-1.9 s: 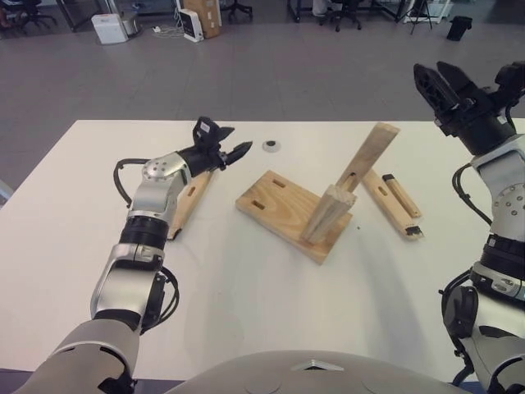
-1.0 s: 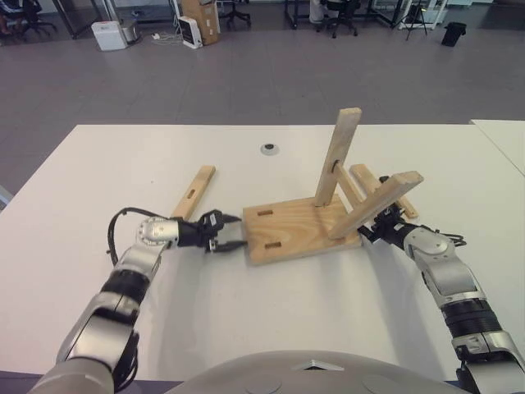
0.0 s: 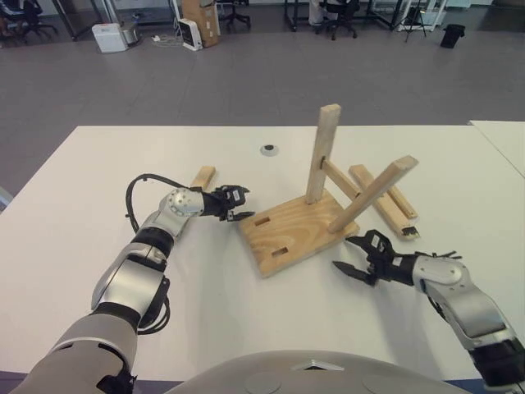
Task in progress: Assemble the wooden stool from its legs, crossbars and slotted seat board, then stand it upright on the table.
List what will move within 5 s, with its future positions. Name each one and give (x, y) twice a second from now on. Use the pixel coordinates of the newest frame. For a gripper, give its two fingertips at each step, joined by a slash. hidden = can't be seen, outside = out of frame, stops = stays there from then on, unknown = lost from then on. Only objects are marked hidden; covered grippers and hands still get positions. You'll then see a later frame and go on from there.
wooden stool seat with two attached legs: (320, 209) (306, 213) stops
short wooden crossbar with black tip: (399, 197) (399, 197) (400, 197) (400, 197) (400, 197) (400, 198) (401, 198) (403, 196) (396, 99) (347, 30) (306, 41)
left gripper: (250, 190)/(255, 213) (259, 218)/(265, 241) (235, 177)/(250, 193) (238, 175)/(253, 191) (241, 175)/(256, 191) (245, 178)/(259, 194) (249, 178)/(264, 195) (241, 166)/(257, 179) (231, 94)/(251, 99) (249, 41)/(268, 41) (238, 28)/(254, 27)
right gripper: (332, 262)/(345, 239) (332, 232)/(347, 214) (406, 182)/(432, 175) (394, 201)/(416, 192) (394, 201)/(416, 194) (395, 202)/(417, 195) (403, 208)/(416, 203) (404, 208)/(416, 204) (396, 120)/(415, 113) (367, 54)/(392, 40) (359, 53)/(387, 37)

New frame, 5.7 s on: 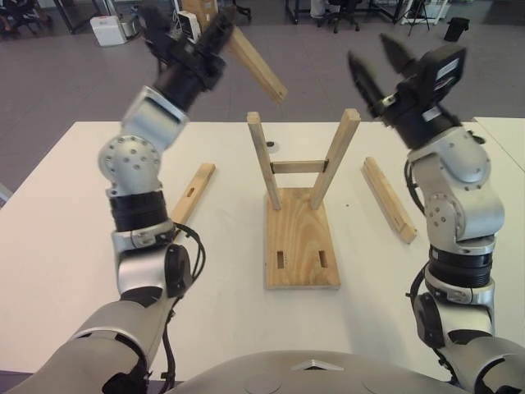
slotted wooden leg: (189, 201) (189, 201) (189, 201) (189, 201) (190, 204) (190, 209) (188, 207) (186, 201) (183, 175) (196, 147) (269, 114)
short wooden crossbar with black tip: (249, 57) (144, 95) (174, 167) (178, 171) (183, 175) (184, 181) (181, 179) (177, 172) (168, 148) (170, 121) (216, 88)
left gripper: (223, 10)/(235, 8) (116, 57)/(126, 56) (158, 141)/(168, 140) (165, 147)/(175, 146) (173, 151)/(183, 151) (177, 165)/(188, 166) (178, 184)/(192, 188) (177, 196)/(194, 202) (171, 182)/(190, 185) (177, 168)/(196, 170) (229, 152)/(244, 160)
right gripper: (349, 52)/(381, 34) (463, 60)/(503, 55) (450, 116)/(482, 114) (444, 117)/(476, 114) (441, 117)/(473, 114) (435, 120)/(466, 117) (422, 129)/(452, 127) (412, 136)/(442, 136) (415, 136)/(443, 138) (415, 127)/(438, 132) (403, 74)/(407, 92)

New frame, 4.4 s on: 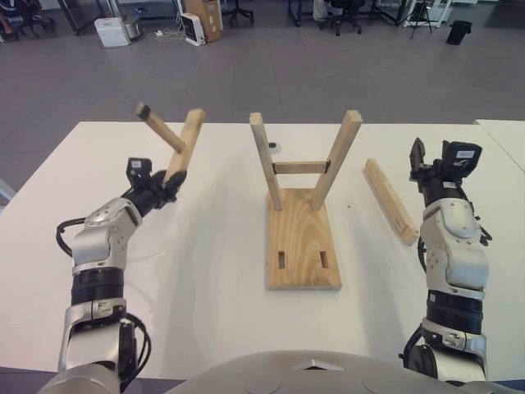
slotted wooden leg: (181, 154) (255, 121) (328, 88) (344, 85) (340, 96) (333, 112) (354, 172) (349, 211) (336, 203) (334, 202) (342, 200)
short wooden crossbar with black tip: (161, 128) (207, 94) (252, 61) (264, 61) (267, 70) (270, 80) (296, 171) (301, 213) (292, 204) (290, 197) (296, 197)
left gripper: (167, 171)/(186, 172) (219, 155)/(234, 162) (271, 139)/(282, 153) (284, 141)/(295, 156) (284, 144)/(293, 159) (281, 147)/(287, 161) (232, 210)/(238, 220) (236, 213)/(243, 223) (241, 218)/(248, 229) stops
right gripper: (418, 137)/(445, 140) (406, 84)/(413, 100) (394, 32)/(381, 59) (376, 39)/(366, 67) (369, 53)/(364, 78) (371, 63)/(368, 83) (361, 146)/(373, 129) (352, 195)/(363, 170) (334, 187)/(345, 167) (334, 181)/(346, 164) (345, 182)/(358, 163)

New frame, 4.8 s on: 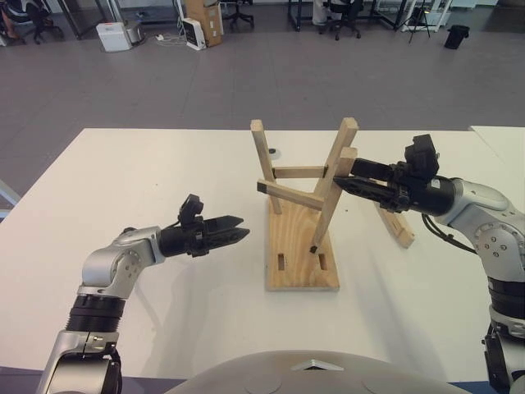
wooden stool seat with two attached legs: (302, 217) (302, 217) (302, 217) (302, 217) (302, 217) (302, 217) (301, 214) (300, 213) (300, 208) (300, 201) (300, 197)
slotted wooden leg: (334, 199) (355, 203) (352, 206) (350, 216) (352, 221) (349, 219) (351, 228) (351, 228) (347, 222) (344, 214) (341, 210)
short wooden crossbar with black tip: (290, 195) (304, 201) (300, 205) (297, 219) (300, 224) (298, 225) (300, 233) (301, 232) (299, 224) (296, 214) (294, 209)
left gripper: (244, 220)/(250, 231) (243, 222)/(249, 232) (245, 231)/(251, 243) (245, 235)/(251, 248) (244, 236)/(249, 248) (245, 238)/(251, 252) (249, 244)/(255, 258) (256, 253)/(262, 267) (258, 255)/(264, 270) (259, 256)/(266, 270) (244, 236)/(253, 249)
right gripper: (333, 179)/(346, 162) (363, 185)/(375, 165) (357, 197)/(368, 172) (355, 207)/(366, 181) (358, 210)/(367, 185) (354, 207)/(363, 180) (359, 226)/(366, 198) (359, 226)/(367, 199) (366, 219)/(380, 198) (376, 211)/(396, 197) (387, 209)/(408, 202)

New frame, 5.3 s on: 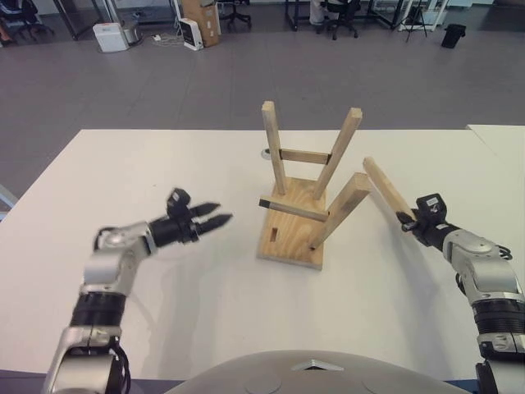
wooden stool seat with two attached legs: (300, 197) (300, 197) (300, 197) (300, 197) (300, 197) (303, 196) (309, 194) (311, 194) (311, 194) (308, 194) (301, 195)
slotted wooden leg: (341, 210) (341, 210) (341, 210) (341, 210) (341, 210) (348, 208) (361, 203) (367, 201) (366, 201) (364, 203) (356, 204)
short wooden crossbar with black tip: (294, 209) (294, 209) (294, 209) (294, 209) (294, 209) (300, 208) (314, 208) (320, 209) (320, 209) (317, 209) (310, 210)
slotted wooden leg: (391, 194) (363, 37) (323, 21) (307, 30) (277, 40) (241, 42) (223, 83) (232, 154) (252, 194) (265, 205) (268, 207)
left gripper: (221, 204)/(232, 215) (231, 31)/(249, 33) (243, 0)/(262, 0) (244, 0)/(264, 0) (239, 3)/(256, 2) (214, 2)/(228, 2) (210, 55)/(222, 62) (234, 133)/(241, 148) (255, 174)/(259, 191) (271, 186)/(273, 205) (277, 188)/(280, 209)
right gripper: (396, 213)/(411, 209) (362, 63)/(391, 48) (328, 54)/(356, 36) (317, 68)/(342, 50) (332, 62)/(361, 37) (340, 136)/(359, 107) (381, 113)/(404, 88) (387, 154)/(410, 137) (361, 220)/(377, 205) (346, 227)/(362, 210) (336, 230)/(352, 212)

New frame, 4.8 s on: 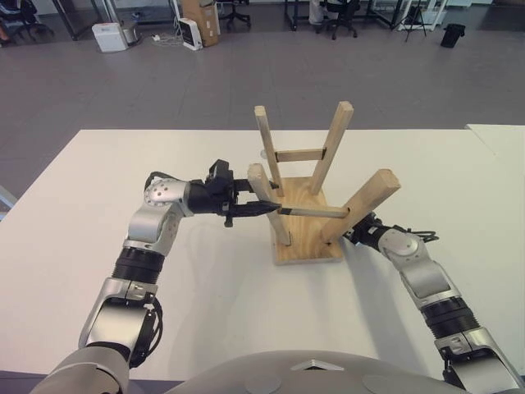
slotted wooden leg: (360, 206) (349, 201) (350, 201) (351, 201) (352, 201) (352, 199) (353, 199) (354, 199) (354, 199) (356, 198) (363, 195)
slotted wooden leg: (269, 204) (266, 210) (266, 209) (267, 207) (268, 206) (269, 206) (268, 206) (269, 206) (269, 206) (272, 207) (285, 211)
left gripper: (279, 185)/(281, 206) (275, 193)/(278, 214) (259, 204)/(266, 228) (244, 214)/(255, 241) (236, 219)/(249, 247) (240, 215)/(254, 244) (236, 199)/(250, 228) (225, 170)/(240, 200) (236, 147)/(252, 179) (279, 143)/(295, 176) (312, 163)/(329, 195)
right gripper: (340, 230)/(356, 212) (330, 230)/(346, 212) (344, 204)/(360, 184) (358, 177)/(374, 156) (366, 159)/(381, 137) (363, 144)/(380, 121) (359, 106)/(382, 84) (356, 77)/(382, 56) (351, 95)/(376, 80) (345, 167)/(363, 159) (345, 163)/(364, 155)

